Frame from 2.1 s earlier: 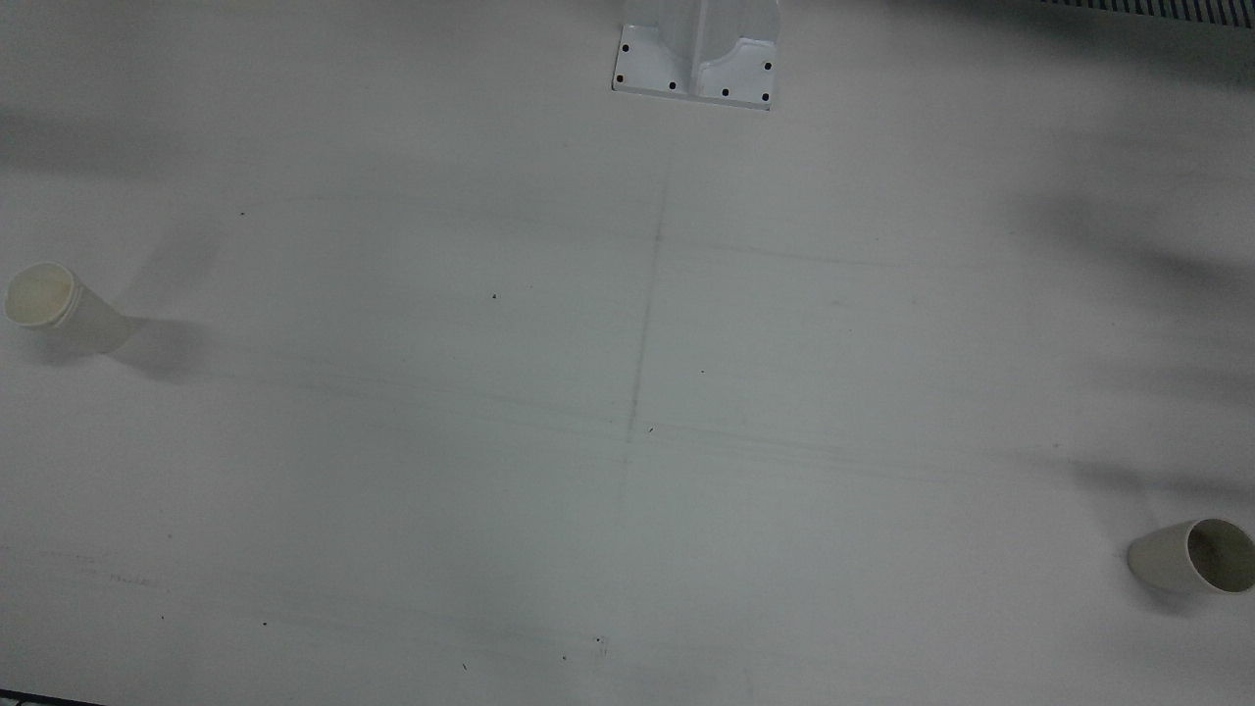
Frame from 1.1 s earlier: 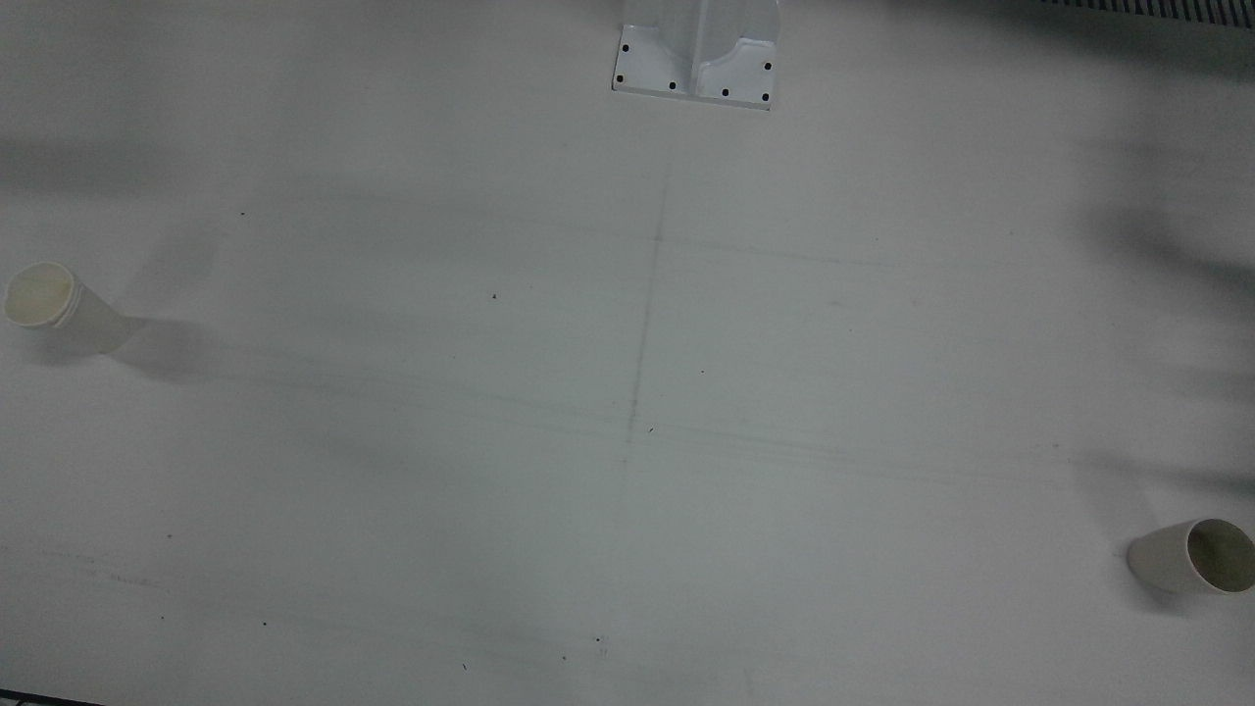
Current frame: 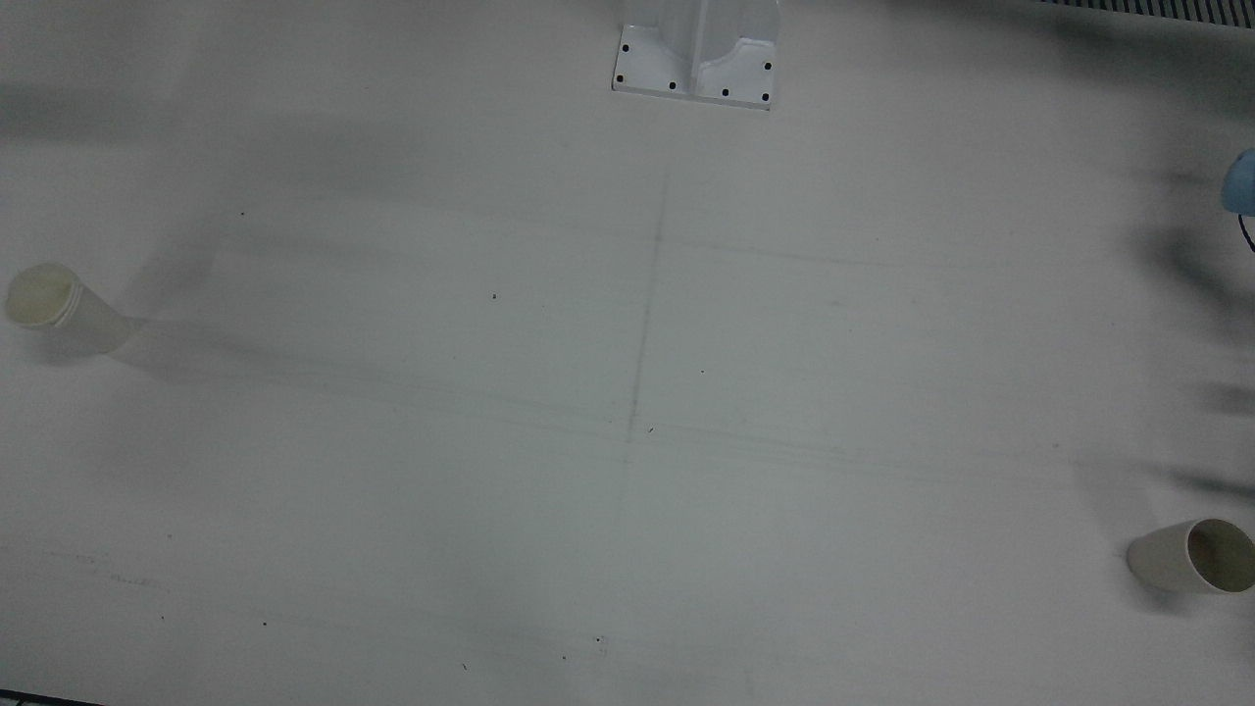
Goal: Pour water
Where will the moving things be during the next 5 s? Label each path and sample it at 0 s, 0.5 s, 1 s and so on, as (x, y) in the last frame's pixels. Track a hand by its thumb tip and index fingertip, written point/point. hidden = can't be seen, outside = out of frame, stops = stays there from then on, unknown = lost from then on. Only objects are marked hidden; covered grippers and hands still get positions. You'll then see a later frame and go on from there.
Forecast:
right robot hand: outside outside outside (1195, 466)/(1252, 640) (1179, 469)/(1249, 649) (1165, 477)/(1235, 648) (1153, 489)/(1209, 638) (1144, 502)/(1188, 623) (1149, 519)/(1185, 595) (1157, 528)/(1189, 587) (1166, 532)/(1196, 591)

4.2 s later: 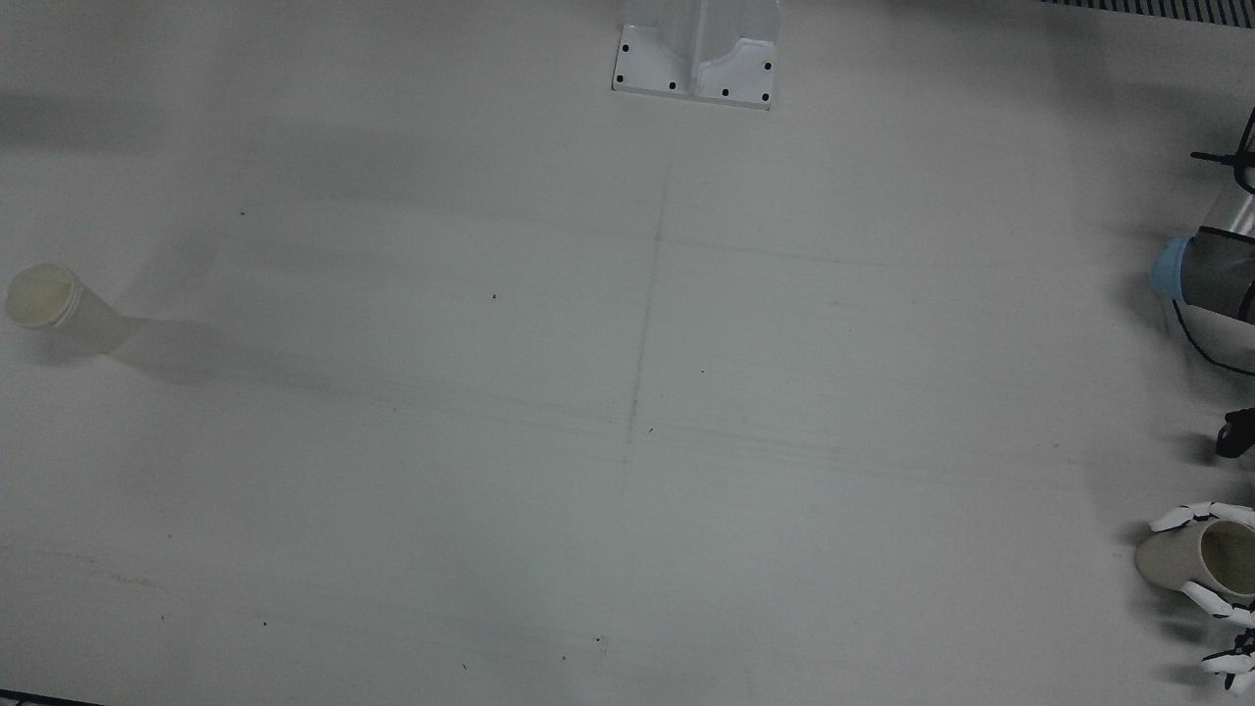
right robot hand: (1151, 526)/(1184, 584) (1160, 530)/(1192, 588) (1170, 534)/(1199, 592) (1179, 537)/(1206, 596) outside outside outside outside outside outside outside

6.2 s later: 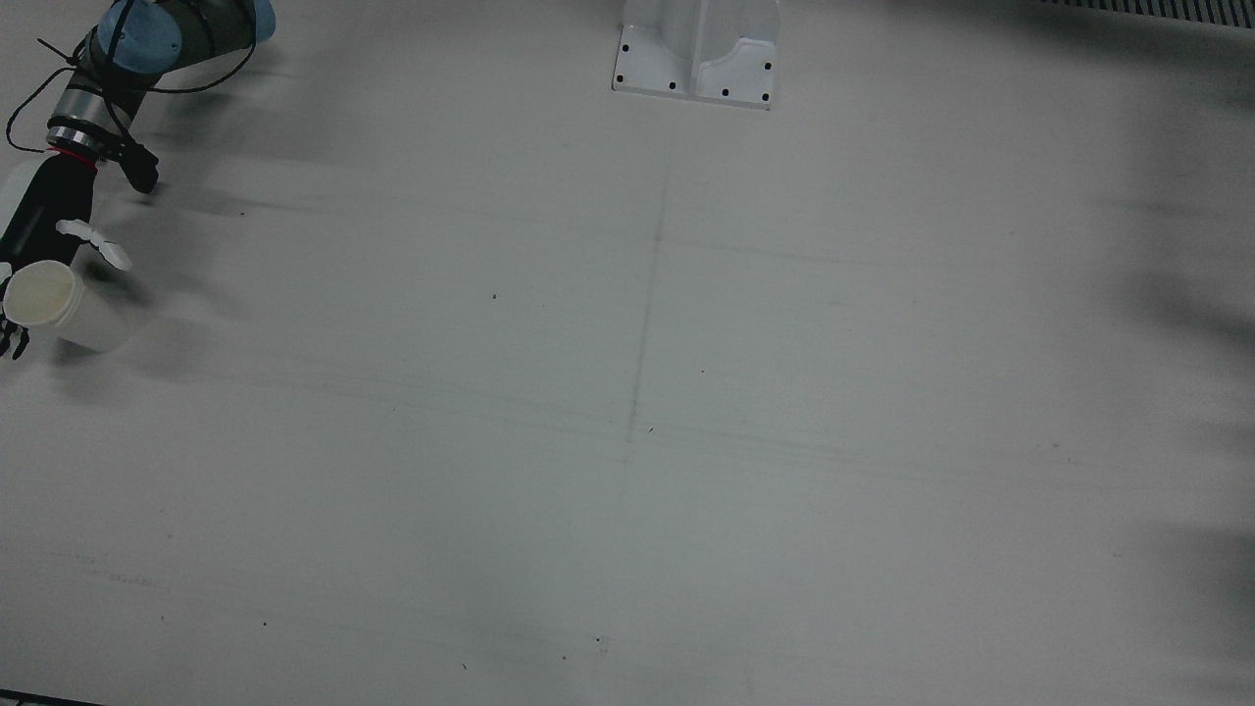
left robot hand: (128, 267)/(16, 357) (122, 269)/(9, 355) (115, 272)/(3, 353) (103, 281)/(1, 350) (107, 294)/(1, 358) (117, 300)/(18, 363) (124, 302)/(42, 363) (131, 304)/(65, 363) (124, 310)/(79, 346) (120, 307)/(80, 333) (117, 300)/(73, 322)

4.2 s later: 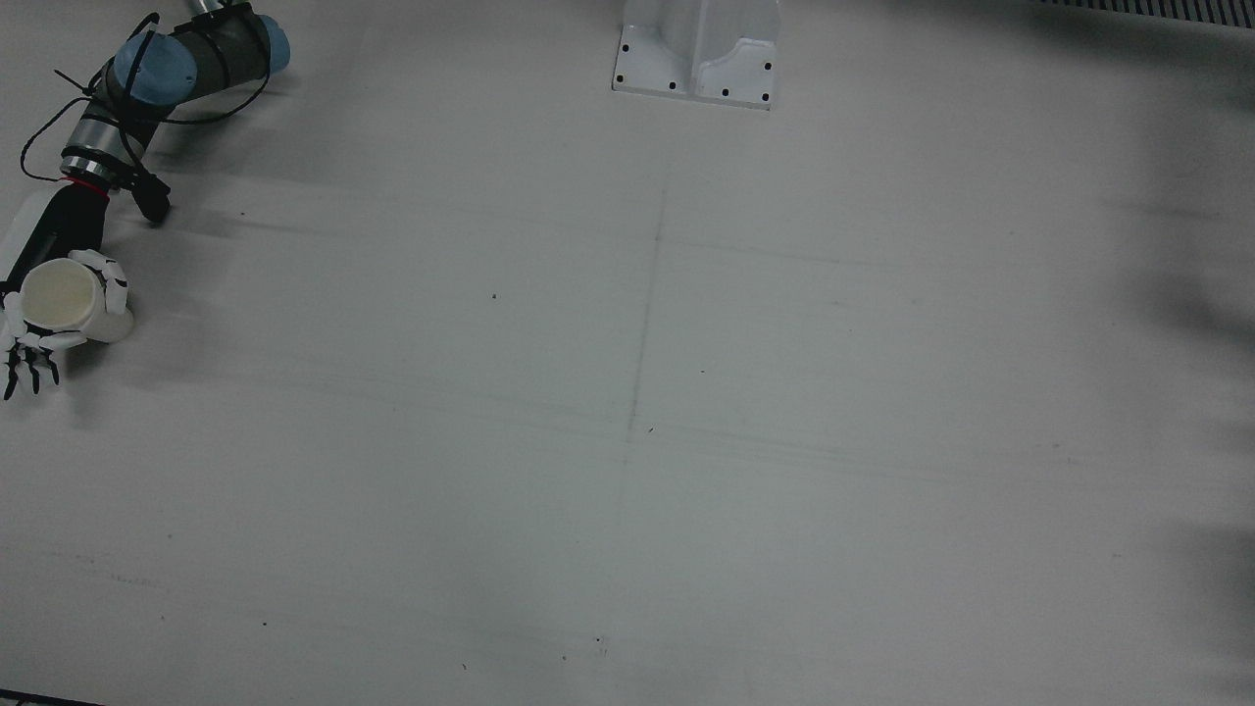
white paper cup: (75, 302) (66, 297) (57, 292) (32, 291) (7, 293) (10, 299) (15, 284) (20, 253) (130, 214) (241, 176) (347, 140)
grey-beige paper cup: hidden hidden hidden hidden hidden (1116, 463) (956, 402) (679, 296) (649, 278) (620, 260) (592, 243)
left robot hand: (122, 312)/(84, 339) (119, 305)/(77, 329) (116, 298)/(70, 318) (74, 290)/(36, 306) (30, 283)/(0, 295) (43, 290)/(0, 301) (61, 278)/(0, 290) (82, 253)/(0, 265) (197, 224)/(121, 238) (312, 194)/(241, 211) (421, 168)/(357, 187)
right robot hand: outside outside outside outside outside (1063, 416)/(1057, 477) (927, 355)/(901, 410) (693, 249)/(630, 294) (666, 233)/(600, 276) (639, 217)/(571, 257) (613, 202)/(543, 239)

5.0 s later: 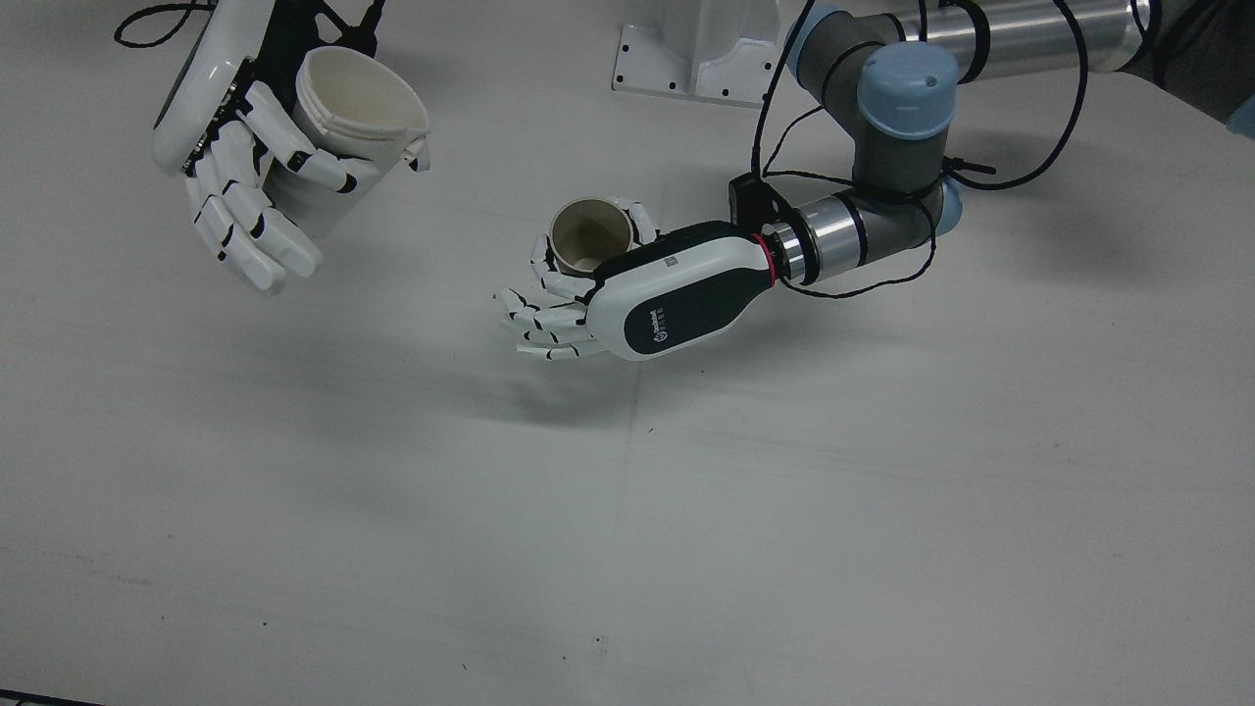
white paper cup: (345, 139) (378, 152) (412, 164) (439, 173) (453, 173) (394, 165) (305, 154) (216, 143) (76, 195) (15, 239) (0, 277)
grey-beige paper cup: (592, 243) (584, 237) (575, 232) (568, 226) (564, 223) (564, 226) (565, 233) (567, 239) (711, 366) (950, 480) (1224, 580)
left robot hand: (420, 167)/(355, 186) (446, 181)/(395, 199) (472, 196)/(436, 212) (494, 205)/(470, 222) (506, 200)/(489, 222) (459, 197)/(419, 218) (387, 194)/(314, 212) (316, 192)/(208, 206) (176, 228)/(69, 246) (80, 254)/(12, 268) (14, 273)/(0, 278)
right robot hand: (614, 202)/(543, 239) (608, 198)/(533, 233) (602, 193)/(523, 228) (597, 189)/(514, 223) (593, 185)/(509, 220) (591, 187)/(509, 224) (590, 191)/(512, 230) (588, 194)/(514, 235) (705, 318)/(657, 371) (925, 437)/(907, 496) (1184, 545)/(1198, 608)

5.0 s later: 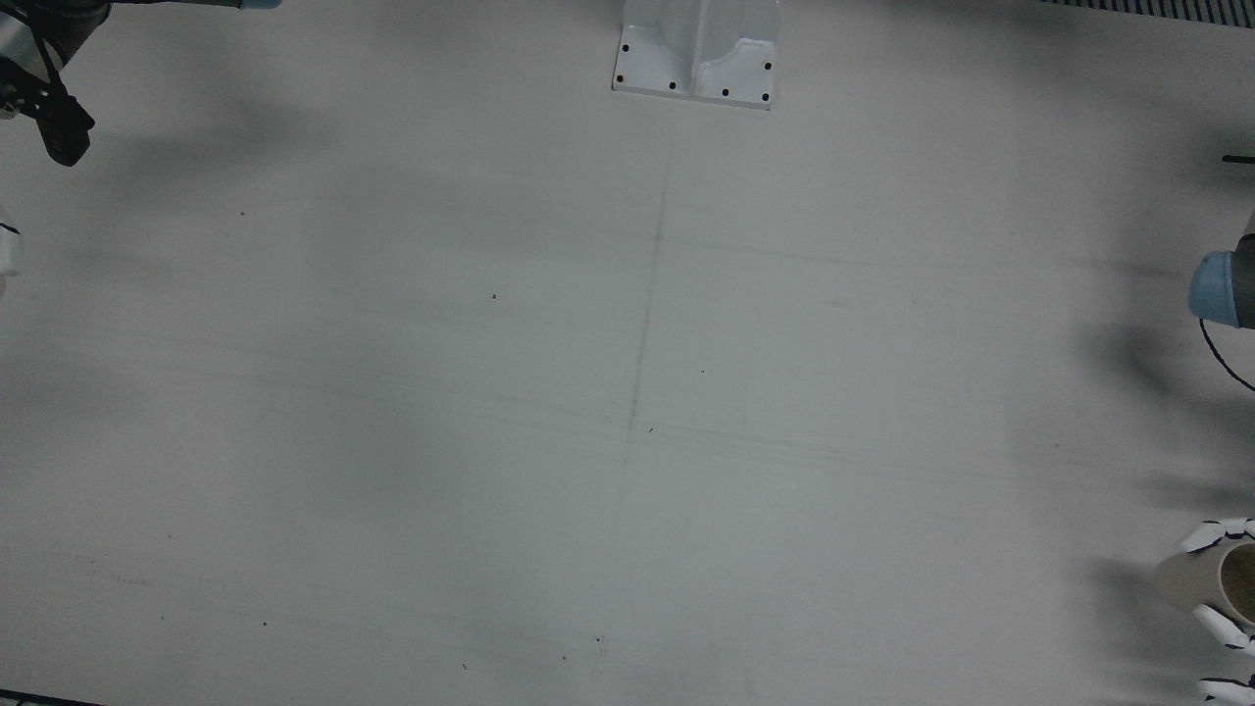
grey-beige paper cup: (1224, 580) hidden hidden hidden (1246, 533) (1249, 535) (1241, 536) (1214, 531) (1195, 534) (1184, 535) (1184, 535)
left robot hand: (14, 273)/(0, 278) (15, 272)/(0, 278) (15, 271)/(0, 278) (16, 271)/(0, 278) (16, 271)/(0, 278) (16, 271)/(0, 278) (16, 271)/(0, 278) (16, 271)/(0, 278) (10, 277)/(0, 286) (19, 282)/(6, 296) (50, 284)/(19, 308)
right robot hand: (1184, 545)/(1198, 608) outside outside outside (1223, 501)/(1248, 556) (1227, 507)/(1251, 564) (1231, 506)/(1253, 576) (1235, 490)/(1253, 598) outside outside outside

